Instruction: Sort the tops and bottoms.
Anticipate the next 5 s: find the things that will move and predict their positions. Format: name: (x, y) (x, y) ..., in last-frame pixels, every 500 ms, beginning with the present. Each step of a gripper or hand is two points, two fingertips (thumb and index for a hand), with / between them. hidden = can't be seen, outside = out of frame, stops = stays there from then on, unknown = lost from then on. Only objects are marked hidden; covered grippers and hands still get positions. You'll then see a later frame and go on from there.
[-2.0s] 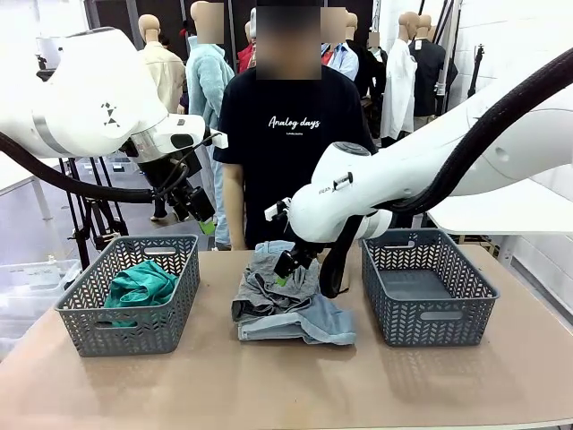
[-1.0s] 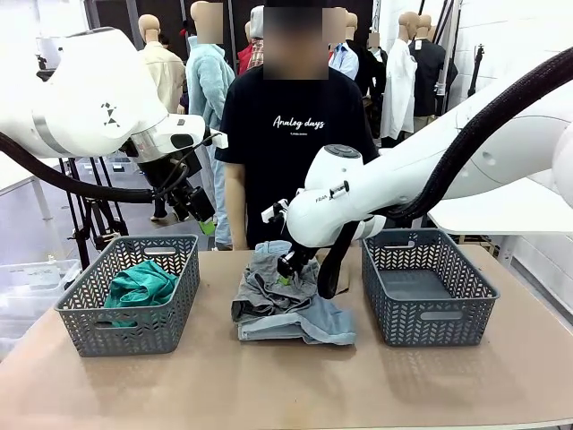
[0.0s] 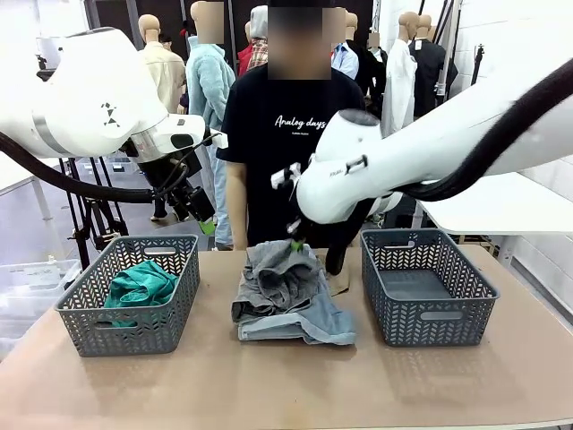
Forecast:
gray shirt: (278, 280) (295, 240) (298, 249) (304, 201) (301, 183) (308, 178) stops
hand on the left: outside outside outside outside outside outside outside outside (138, 180)/(126, 184) (144, 183)/(135, 193) (152, 188)/(145, 206)
robot's right gripper: (297, 247)/(296, 247) (302, 182)/(302, 182) (304, 189)/(304, 189) (314, 118)/(314, 119) (313, 106)/(313, 107) stops

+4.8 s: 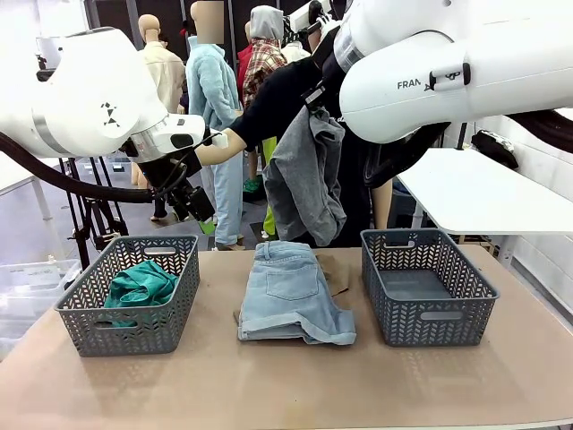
gray shirt: (305, 178) (305, 178) (305, 178) (305, 178) (305, 178) (295, 180) (227, 181) (171, 178) (190, 195) (161, 224) (145, 233)
hand on the left: (150, 185)/(144, 202) (155, 190)/(147, 209) (160, 188)/(154, 206) (162, 187)/(156, 204) (163, 186)/(157, 203) (163, 188)/(155, 205) (164, 188)/(155, 205) outside (154, 185)/(144, 199) (167, 189)/(158, 199) (188, 194)/(180, 199)
robot's left gripper: (209, 230)/(186, 217) (209, 230)/(186, 217) (204, 230)/(182, 216) (132, 222)/(110, 210) (68, 191)/(43, 175) (58, 184)/(31, 166) stops
robot's right gripper: (313, 109)/(313, 109) (313, 109)/(313, 109) (313, 109)/(313, 109) (314, 109)/(313, 109) (313, 109)/(313, 109) (310, 110)/(309, 110) (214, 110)/(214, 111) (180, 106)/(179, 106) (187, 115)/(187, 116) (167, 169)/(166, 169) (126, 176)/(126, 176)

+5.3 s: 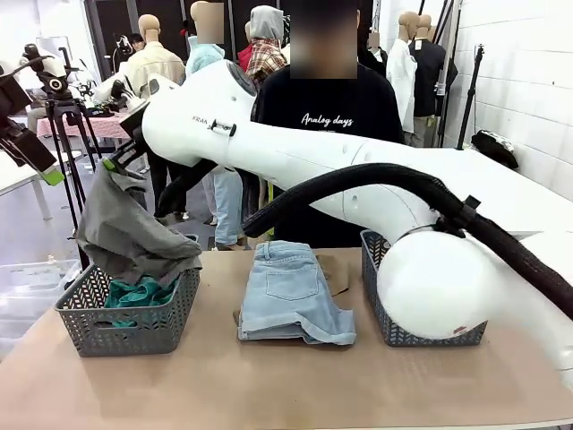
gray shirt: (131, 232) (126, 245) (122, 259) (126, 272) (128, 279) stops
robot's right gripper: (114, 163)/(113, 163) (111, 146)/(111, 146) (131, 206)/(131, 206) (147, 245)/(146, 245) (159, 247)/(149, 252) (164, 218)/(144, 227) (165, 229)/(143, 240) (165, 227)/(143, 238) (180, 201)/(158, 211) (244, 167)/(221, 174) (277, 171)/(252, 176)

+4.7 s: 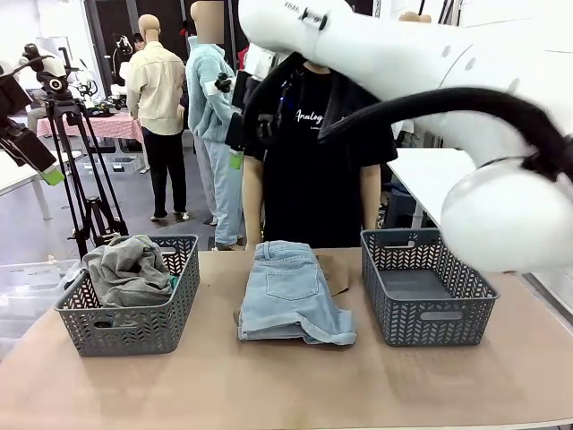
robot's left gripper: (57, 181)/(30, 163) (57, 181)/(30, 163) (57, 181)/(30, 163) (57, 181)/(30, 163) (57, 181)/(30, 163) (57, 181)/(30, 163) (98, 190)/(75, 172) (213, 238)/(198, 220) (231, 265)/(217, 249) (235, 258)/(221, 241) (275, 281)/(262, 263)
robot's right gripper: (261, 161)/(237, 167) (283, 177)/(257, 182) (285, 177)/(260, 182) (357, 172)/(333, 174) (384, 167)/(358, 173) stops

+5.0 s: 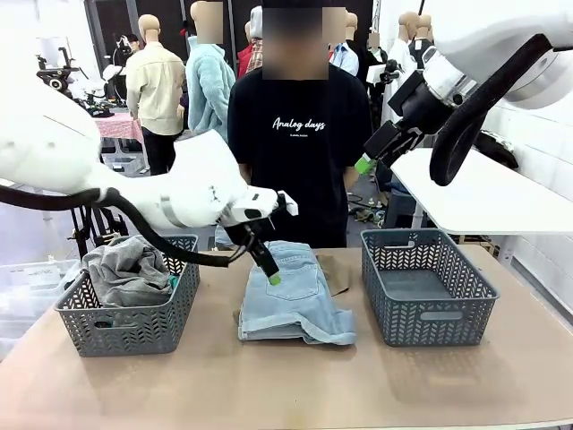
light blue denim shorts: (294, 296) (294, 296) (294, 296) (294, 296) (294, 296) (294, 296) (293, 296) (288, 288) (283, 280) (276, 263) (267, 230)
robot's left gripper: (275, 281)/(262, 263) (283, 289)/(271, 272) (284, 292)/(272, 275) (288, 292)/(278, 278) (284, 291)/(280, 286) (284, 268)/(284, 268) (283, 261)/(283, 261) (274, 220)/(274, 220) (270, 215)/(270, 215) (260, 160)/(260, 160) (259, 127)/(259, 126)

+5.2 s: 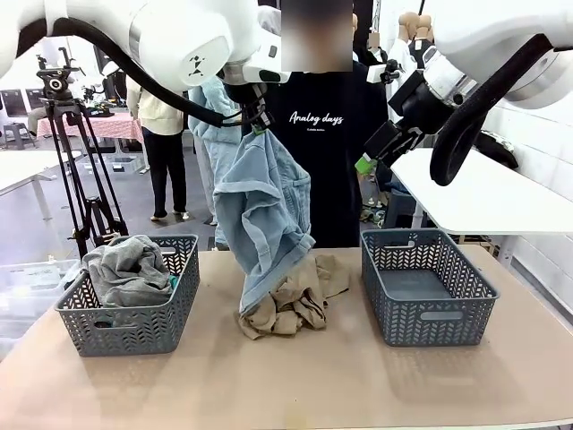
light blue denim shorts: (263, 217) (263, 218) (263, 218) (263, 218) (263, 218) (263, 218) (263, 218) (263, 218) (263, 218) (287, 174) (356, 165)
hand on the right: outside outside (407, 236)/(421, 235) (449, 167)/(459, 172) (433, 177)/(442, 188) (417, 187)/(424, 204) (417, 188)/(424, 205) (417, 188)/(424, 207) (417, 189)/(424, 208) (420, 190)/(428, 208) (427, 191)/(434, 209)
robot's left gripper: (259, 129)/(259, 129) (259, 130)/(259, 130) (259, 130)/(259, 130) (259, 130)/(259, 130) (259, 130)/(259, 130) (259, 130)/(259, 130) (259, 130)/(259, 130) (260, 130)/(259, 130) (260, 130)/(259, 130) (280, 100)/(280, 100) (357, 57)/(357, 57)
robot's right gripper: (384, 166)/(359, 170) (384, 166)/(359, 170) (384, 166)/(359, 170) (384, 166)/(359, 170) (384, 166)/(359, 170) (384, 166)/(359, 170) (388, 162)/(363, 166) (472, 116)/(446, 116) (511, 118)/(486, 112) (510, 113)/(485, 107) (511, 113)/(486, 107)

